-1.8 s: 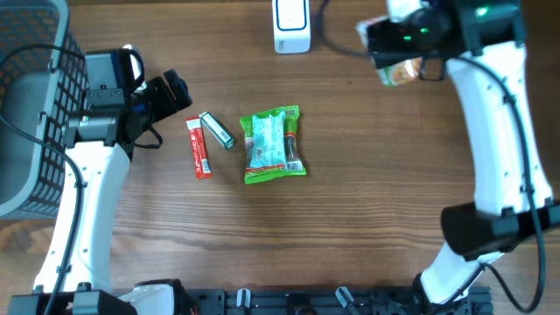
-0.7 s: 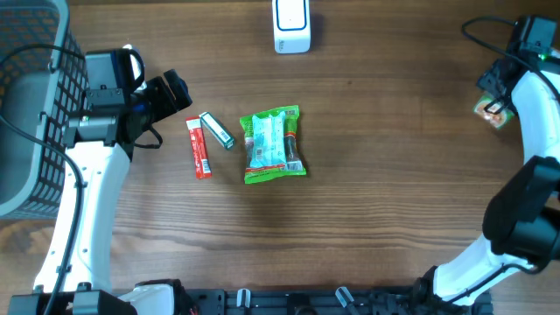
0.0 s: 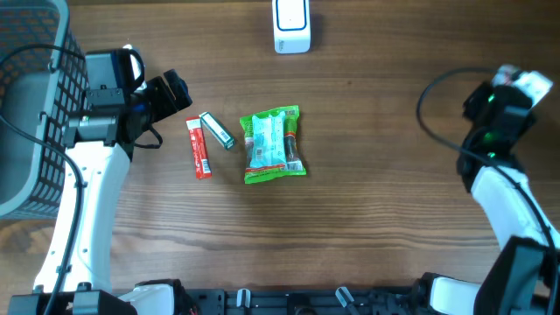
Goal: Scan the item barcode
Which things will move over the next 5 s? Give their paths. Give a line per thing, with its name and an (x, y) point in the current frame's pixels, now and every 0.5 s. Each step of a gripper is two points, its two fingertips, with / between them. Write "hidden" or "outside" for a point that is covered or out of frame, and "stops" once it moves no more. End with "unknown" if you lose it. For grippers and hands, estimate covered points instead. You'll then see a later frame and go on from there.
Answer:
cup noodles: hidden (458, 123) (449, 127) stops
light blue packet: (268, 140) (268, 140) (268, 140) (268, 140) (268, 140) (268, 140) (268, 140) (268, 140) (284, 138) (300, 136) (316, 135)
robot's right gripper: (492, 88)/(523, 106) (455, 109)/(487, 120) (437, 117)/(470, 121) (429, 118)/(471, 122) (392, 72)/(431, 73) (277, 122)/(310, 118) (261, 136)/(286, 133) (265, 130)/(283, 128) (275, 136)/(276, 136) (309, 122)/(311, 122) (315, 125)/(316, 125)

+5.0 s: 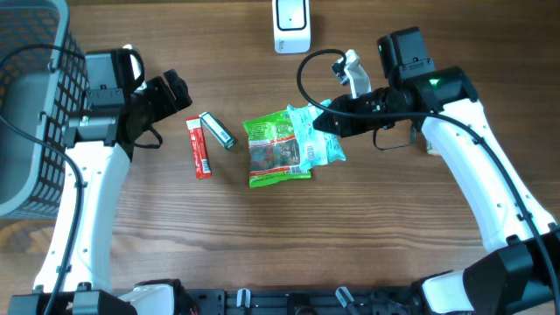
light blue packet: (316, 135) (320, 110) (316, 33) hidden (290, 1) (289, 2) (289, 3) (292, 4) (295, 4) (317, 35) (353, 85)
robot's right gripper: (315, 125)/(316, 125) (319, 108)/(320, 108) (321, 8)/(323, 7) outside outside outside outside outside outside outside (345, 77)/(346, 76)

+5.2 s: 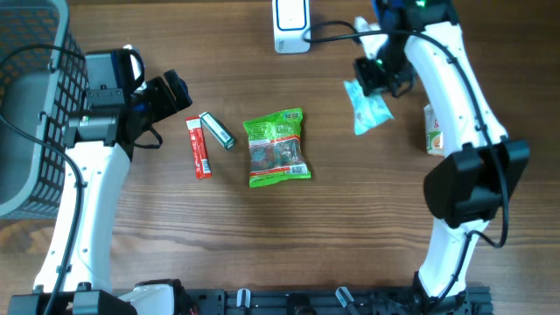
light blue packet: (367, 105) (387, 125) (392, 130) (398, 131) (413, 134) stops
robot's right gripper: (368, 96)/(370, 95) (378, 112)/(401, 111) (367, 114)/(367, 114) (374, 128)/(374, 128) (394, 130)/(395, 130) (329, 92)/(361, 93) (287, 133)/(307, 131) (292, 145)/(293, 145) (295, 159)/(295, 159) (294, 162)/(295, 162) (277, 138)/(299, 137)

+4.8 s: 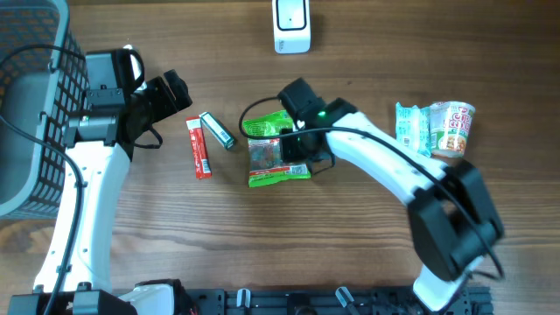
green snack bag: (276, 148) (276, 148) (277, 148) (291, 154) (291, 152) (298, 149) (308, 142) (309, 149) (303, 155) stops
robot's right gripper: (285, 154)/(299, 153) (275, 141)/(301, 138) (288, 150)/(297, 149) (291, 137)/(330, 139) (294, 148)/(321, 148) (307, 147)/(309, 147) (321, 132)/(323, 133) (320, 142)/(321, 143) (314, 147)/(329, 154) (318, 150)/(329, 155) (316, 141)/(338, 151)

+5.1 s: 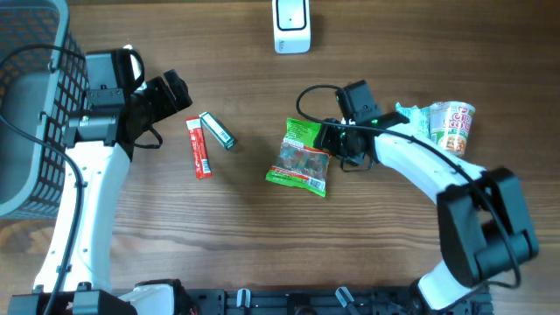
green snack bag: (302, 157) (302, 158) (323, 165) (323, 153) (314, 139) (313, 130) (323, 119) (320, 115) (286, 40) hidden hidden
robot's right gripper: (316, 142)/(336, 151) (319, 150)/(331, 156) (341, 151)/(342, 152) (338, 138)/(339, 139) (331, 124)/(331, 125) (331, 119)/(331, 120) (338, 108)/(338, 108) (328, 107)/(329, 107) (295, 36)/(296, 35) outside outside

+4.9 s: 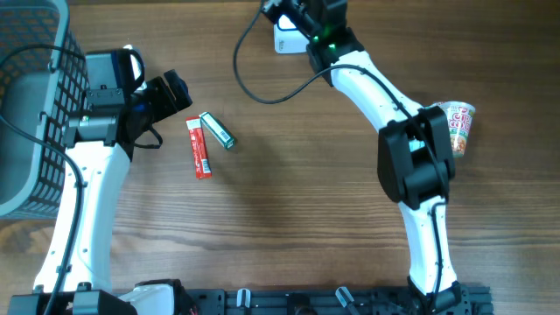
cup noodles: (451, 129) (451, 129) (451, 129) (451, 129) (451, 129) (451, 129) (451, 129) (451, 129) (456, 129) (468, 130) (480, 132)
light blue packet: (413, 130) (413, 130) (413, 130) (413, 130) (413, 130) (413, 130) (413, 130) (413, 130) (418, 131) (430, 131) (442, 132)
green snack bag: hidden hidden (256, 2) (254, 5) (280, 49) (324, 121) (358, 146) (361, 145) (367, 145) (381, 144) (396, 143)
robot's right gripper: outside outside outside (271, 2)/(271, 1) (277, 5)/(278, 4) (326, 103)/(327, 103) (361, 125)/(383, 121) (327, 125)/(337, 124) (336, 143)/(347, 142) (341, 134)/(363, 133) (292, 124)/(320, 119)

